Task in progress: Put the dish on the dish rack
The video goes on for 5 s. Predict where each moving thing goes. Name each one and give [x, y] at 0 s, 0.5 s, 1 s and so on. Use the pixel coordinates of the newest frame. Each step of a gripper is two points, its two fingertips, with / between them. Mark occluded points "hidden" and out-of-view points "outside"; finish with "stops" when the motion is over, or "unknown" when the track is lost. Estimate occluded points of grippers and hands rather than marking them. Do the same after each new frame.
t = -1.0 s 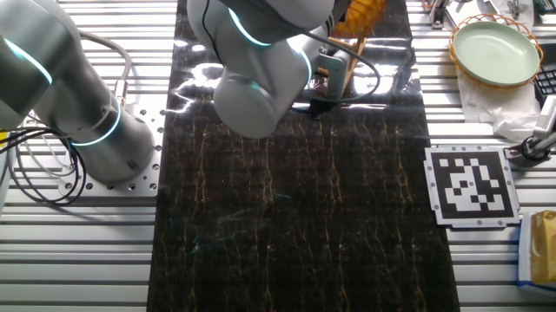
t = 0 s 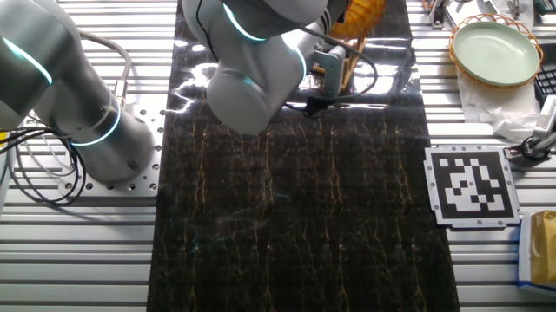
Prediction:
orange woven dish: [354, 8] [349, 11] [344, 14] stops
gripper: outside outside outside outside outside outside outside outside outside [308, 17]/[308, 17] [313, 19]/[313, 19]

